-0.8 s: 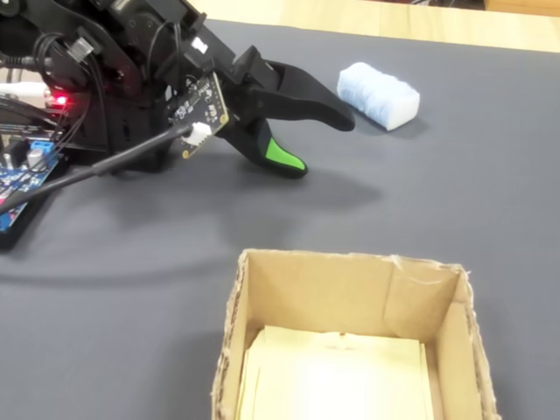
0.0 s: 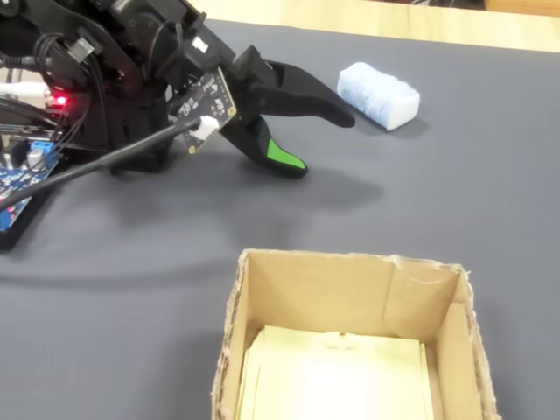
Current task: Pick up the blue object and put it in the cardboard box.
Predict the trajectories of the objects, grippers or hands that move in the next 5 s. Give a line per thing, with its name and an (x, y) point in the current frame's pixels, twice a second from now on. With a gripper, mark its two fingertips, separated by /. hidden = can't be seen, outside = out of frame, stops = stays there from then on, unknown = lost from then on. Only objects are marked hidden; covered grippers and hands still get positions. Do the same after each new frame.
light blue foam block: (378, 96) (378, 96) (378, 96) (378, 96) (378, 96) (380, 97) (389, 96) (413, 94) (427, 111) (373, 192) (362, 297)
black gripper with green pads: (304, 172)/(352, 123) (305, 167)/(352, 111) (312, 148)/(359, 96) (329, 126)/(375, 78) (353, 113)/(396, 70) (369, 111)/(411, 74) (377, 122)/(418, 91) (400, 128)/(444, 93) (414, 149)/(462, 107) (341, 226)/(385, 197) (332, 281)/(374, 249)

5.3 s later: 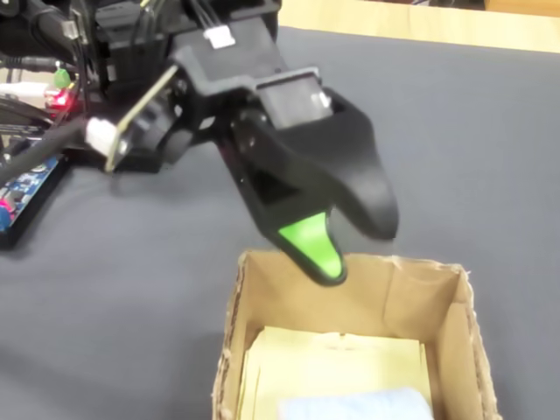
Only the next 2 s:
black gripper with green pads: (336, 279)/(388, 235) (387, 149)/(442, 81) (321, 168)/(372, 119) (302, 181)/(349, 135) (301, 182)/(349, 135)

